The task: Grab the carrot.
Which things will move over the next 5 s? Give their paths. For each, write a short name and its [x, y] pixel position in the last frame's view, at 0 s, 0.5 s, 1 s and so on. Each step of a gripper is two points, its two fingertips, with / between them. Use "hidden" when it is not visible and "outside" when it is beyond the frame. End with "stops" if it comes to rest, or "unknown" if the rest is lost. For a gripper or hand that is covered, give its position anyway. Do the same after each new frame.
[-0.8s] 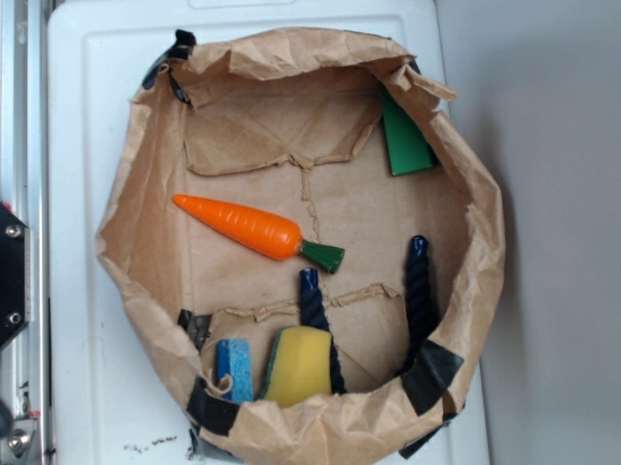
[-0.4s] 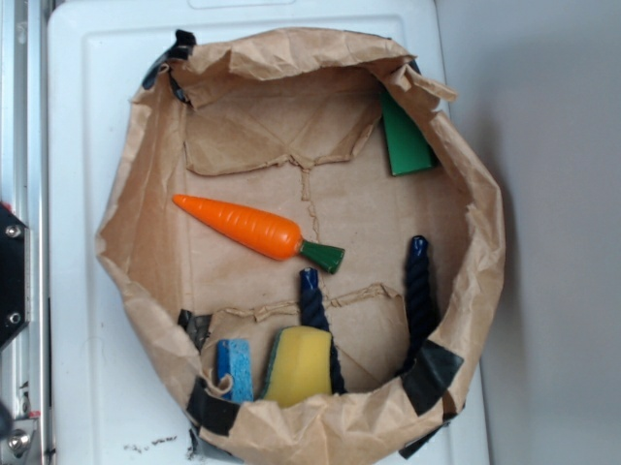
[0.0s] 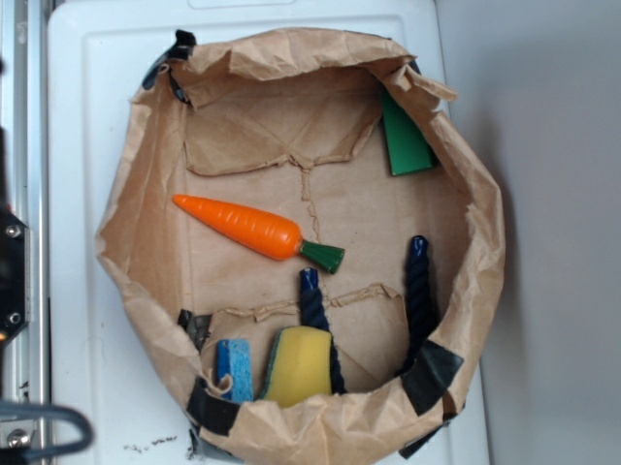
black robot gripper: outside [233, 155]/[228, 266] [277, 160]/[270, 266] [280, 168]/[273, 273] [296, 211]/[286, 305] [305, 205]/[287, 291] [268, 199]/[250, 289] [261, 200]/[250, 287] [271, 192]/[260, 273] [283, 190]/[270, 258] [280, 200]/[269, 254]

